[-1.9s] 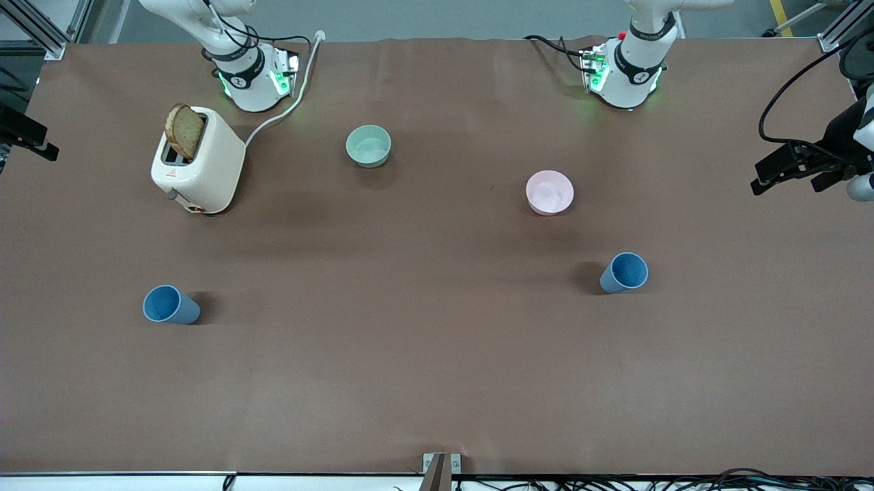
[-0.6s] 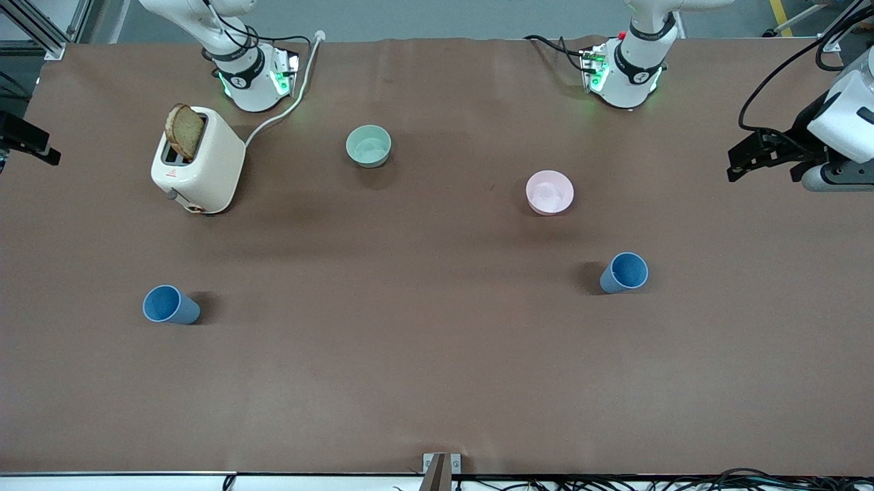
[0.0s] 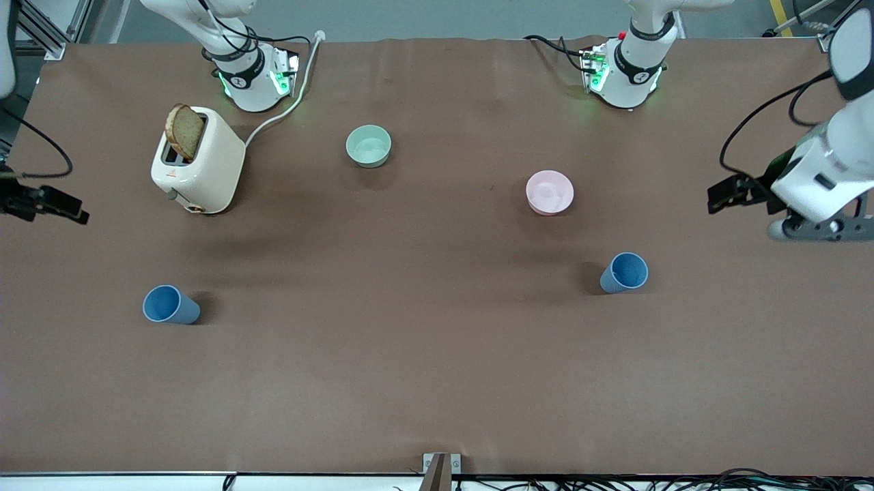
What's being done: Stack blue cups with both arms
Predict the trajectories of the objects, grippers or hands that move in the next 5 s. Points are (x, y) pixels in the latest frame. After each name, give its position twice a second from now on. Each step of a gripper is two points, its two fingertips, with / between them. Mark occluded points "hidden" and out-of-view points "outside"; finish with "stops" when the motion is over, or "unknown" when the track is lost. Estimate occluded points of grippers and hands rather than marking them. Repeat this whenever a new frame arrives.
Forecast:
blue cup: (171, 306) (171, 306) (171, 306) (171, 306) (171, 306) (171, 306) (171, 306) (160, 302) (117, 274) (94, 224) (91, 186)
blue cup: (624, 273) (624, 273) (624, 273) (624, 273) (623, 273) (608, 278) (502, 257) hidden hidden hidden (417, 241)
robot's left gripper: (712, 209)/(766, 210) (662, 262)/(707, 263) (638, 274)/(677, 275) (632, 273)/(664, 274) (639, 273)/(643, 273) (625, 280)/(627, 280) (517, 263)/(520, 264) (457, 246)/(459, 247) (434, 242)/(436, 244) (428, 245)/(436, 251) (474, 232)/(512, 253)
robot's right gripper: (34, 216)/(84, 218) (76, 264)/(119, 268) (100, 294)/(141, 297) (116, 306)/(155, 309) (128, 307)/(166, 309) (139, 304)/(167, 306) (152, 305)/(156, 306) (143, 303)/(145, 304) (94, 277)/(96, 277) (74, 211)/(77, 211) (50, 182)/(53, 183)

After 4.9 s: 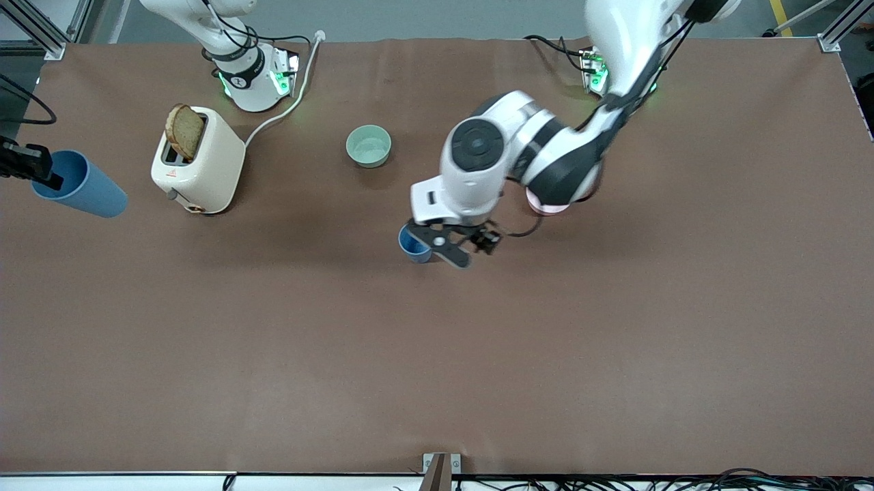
blue cup: (81, 184) (122, 193) (163, 201) (241, 213) (331, 223) (381, 224) (405, 226) (412, 228) (416, 235) stops
robot's left gripper: (447, 228)/(475, 248) (607, 277)/(658, 286) (714, 286)/(770, 283) (786, 239)/(844, 234) (759, 221)/(815, 217) (760, 218)/(815, 215) (767, 216)/(824, 212) (758, 209)/(814, 206) (756, 203)/(812, 201) stops
robot's right gripper: (58, 185)/(60, 185) (39, 173)/(42, 173) (101, 188)/(103, 188) (221, 218)/(224, 218) (322, 232)/(324, 232) (372, 225)/(375, 225) (385, 231)/(387, 230) (393, 232)/(395, 231) (391, 233)/(401, 232) (355, 238)/(394, 235) (223, 231)/(268, 232)

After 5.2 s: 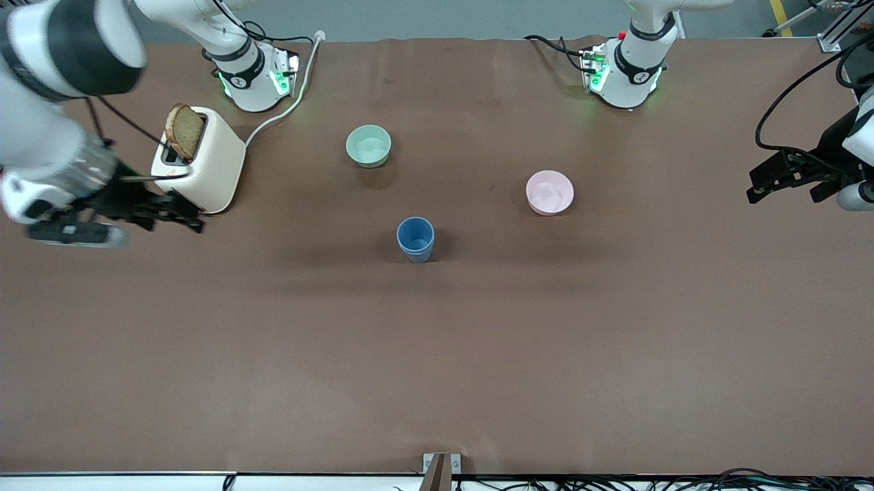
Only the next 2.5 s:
robot's right gripper: (153, 226)/(198, 228) (31, 199)/(80, 203) outside/(52, 151) outside/(44, 135) stops

